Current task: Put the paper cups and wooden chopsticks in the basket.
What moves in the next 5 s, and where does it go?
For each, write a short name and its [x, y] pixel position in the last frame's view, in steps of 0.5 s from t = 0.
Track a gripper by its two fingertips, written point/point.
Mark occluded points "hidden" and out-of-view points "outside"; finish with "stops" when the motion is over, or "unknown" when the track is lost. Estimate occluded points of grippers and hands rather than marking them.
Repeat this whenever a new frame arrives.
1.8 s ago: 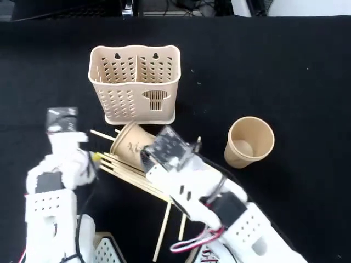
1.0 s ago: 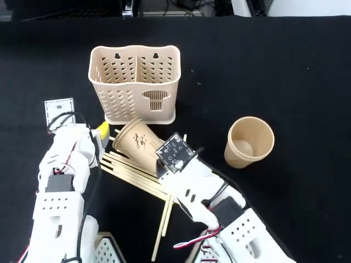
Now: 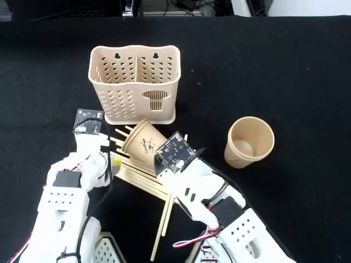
printed brown paper cup: [149, 148] [149, 148] [150, 148] [157, 156] [164, 165] [166, 167] [166, 167] [169, 169] [174, 171] [177, 173] [177, 174]
wooden chopstick: [166, 208] [166, 208] [165, 208] [171, 210] [176, 212] [177, 212] [177, 212] [179, 213] [181, 215] stops
wooden chopstick: [174, 185] [174, 185] [175, 186] [184, 189] [193, 192] [195, 192] [195, 192] [197, 194] [200, 195] [203, 197] [205, 198]
pile of wooden chopsticks: [147, 168] [147, 168] [147, 168] [149, 168] [151, 167] [151, 167] [151, 167] [153, 167] stops
left gripper: [119, 159]/[94, 155] [114, 127]/[85, 130] [126, 127]/[96, 131] [131, 148]/[103, 146] [136, 168]/[110, 160] [135, 155]/[107, 147] [147, 155]/[116, 144] [151, 156]/[122, 146] [153, 155]/[126, 147] [153, 154]/[128, 147] [150, 153]/[127, 146]
right gripper: [157, 158]/[167, 152] [168, 148]/[176, 144] [170, 147]/[178, 142] [173, 143]/[180, 139] [176, 139]/[182, 135] [178, 133]/[184, 130] [180, 132]/[187, 130] [205, 122]/[211, 120] [234, 109]/[240, 107] [259, 106]/[265, 105] [268, 119]/[274, 119]

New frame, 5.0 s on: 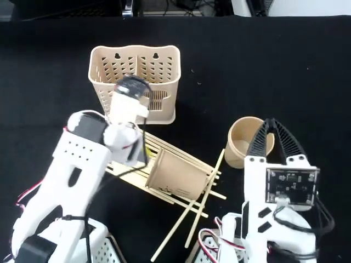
printed brown paper cup: [177, 174] [182, 169] [182, 165] stops
left gripper: [150, 153]/[127, 146] [165, 170]/[142, 156] [167, 174]/[145, 159] [161, 157]/[133, 147] [149, 153]/[120, 145] [146, 154]/[119, 146] [148, 149]/[119, 142] stops
right gripper: [268, 119]/[274, 119] [262, 122]/[268, 121] [262, 122]/[268, 121] [258, 123]/[264, 122] [223, 158]/[231, 153] [205, 171]/[221, 161] [198, 177]/[217, 163] [197, 179]/[215, 162] [197, 180]/[214, 161] [196, 178]/[212, 159] [198, 182]/[215, 162]

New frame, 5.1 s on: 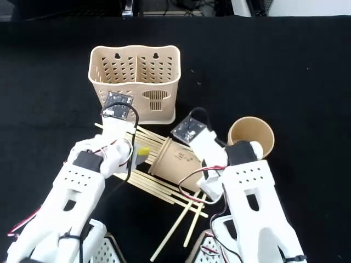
printed brown paper cup: [180, 165] [178, 162] [171, 166] [163, 169] [156, 173] [155, 163] [153, 162] [152, 159] [151, 156] [150, 153] [154, 151]
left gripper: [150, 150]/[121, 142] [152, 157]/[127, 148] [151, 159]/[131, 152] [150, 161]/[135, 155] [148, 163]/[138, 159] [140, 162]/[134, 159] [138, 159]/[132, 156] [140, 155]/[129, 152] [143, 150]/[125, 146] [146, 146]/[122, 141] [133, 141]/[109, 139]
right gripper: [199, 183]/[216, 163] [197, 182]/[213, 161] [190, 178]/[205, 159] [183, 175]/[198, 158] [175, 172]/[190, 157] [175, 162]/[191, 150] [168, 160]/[184, 147] [165, 155]/[181, 143] [164, 149]/[179, 139] [163, 142]/[178, 135] [168, 140]/[180, 134]

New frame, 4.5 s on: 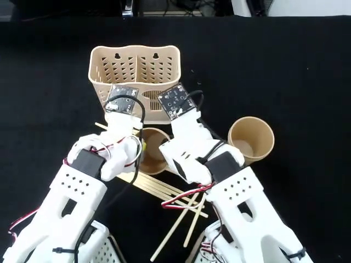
printed brown paper cup: [150, 153] [154, 151] [159, 149] [173, 139] [201, 116] [227, 103] [244, 123] [246, 134] [248, 139] stops
left gripper: [146, 146]/[122, 141] [133, 141]/[109, 139] [121, 136]/[97, 138] [111, 136]/[87, 139] [103, 142]/[82, 144] [97, 147]/[78, 148] stops
right gripper: [163, 142]/[178, 135] [168, 140]/[180, 134] [173, 137]/[182, 133] [188, 126]/[196, 123] [219, 104]/[227, 102] [248, 91]/[255, 89] [265, 110]/[272, 110] [266, 125]/[273, 125] [265, 129]/[276, 129] [262, 126]/[273, 125] [256, 121]/[267, 118]

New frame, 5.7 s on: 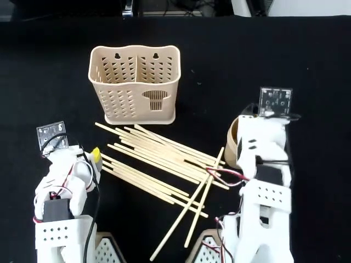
printed brown paper cup: [249, 140] [249, 140] [249, 140] [249, 140] [243, 141] [244, 137] [261, 96] [243, 62] [216, 54] [183, 60] [160, 65]
brown paper cup: [249, 142] [249, 142] [249, 142] [249, 142] [243, 140] [244, 136] [261, 95] [242, 62] [215, 53] [182, 59] [158, 62]
beige plastic basket: [135, 85] [135, 85] [135, 85] [135, 85] [135, 85] [135, 85] [135, 85] [135, 85] [135, 85] [129, 90] [128, 98]
left gripper: [97, 147]/[78, 148] [97, 147]/[78, 148] [97, 147]/[78, 148] [97, 147]/[78, 148] [96, 145]/[76, 146] [86, 128]/[64, 130] [76, 60]/[48, 61] [107, 50]/[80, 53] [102, 65]/[80, 66] [98, 80]/[83, 79] [94, 94]/[86, 94]
right gripper: [248, 113]/[258, 109] [253, 115]/[267, 113] [258, 117]/[275, 116] [262, 130]/[280, 130] [259, 140]/[270, 140] [262, 133]/[270, 133] [284, 93]/[295, 93] [265, 56]/[279, 55] [237, 45]/[253, 44] [203, 50]/[218, 48] [178, 55]/[192, 53]

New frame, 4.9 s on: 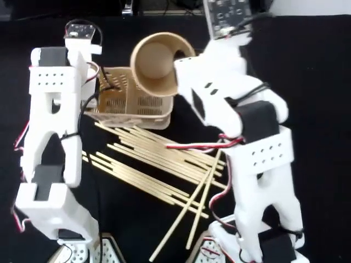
printed brown paper cup: [161, 62] [157, 75] [160, 84] [166, 93] [161, 109] [163, 106] [158, 107] [159, 98] [159, 78] [157, 71] [156, 72]
brown paper cup: [160, 61] [149, 66] [155, 74] [161, 84] [157, 103] [161, 105] [158, 108] [160, 102] [160, 87] [158, 82] [157, 83]
beige plastic basket: [128, 98] [128, 98] [128, 102] [128, 102] [136, 104] [138, 105] [137, 107] [138, 103] [139, 94] [138, 91] [137, 91]
left gripper: [94, 93]/[87, 93] [92, 99]/[85, 99] [94, 102]/[87, 102] [94, 102]/[87, 102] [101, 104]/[94, 103] [103, 104]/[95, 104] [103, 105]/[96, 104] [105, 99]/[96, 98] [108, 86]/[96, 86] [106, 78]/[88, 78] [86, 81]/[61, 81]
right gripper: [179, 53]/[193, 51] [172, 64]/[185, 60] [178, 76]/[188, 70] [184, 79]/[196, 74] [177, 92]/[188, 87] [179, 94]/[188, 90] [175, 93]/[188, 88] [196, 84]/[220, 79] [233, 94]/[257, 91] [244, 114]/[266, 109] [230, 144]/[252, 138]

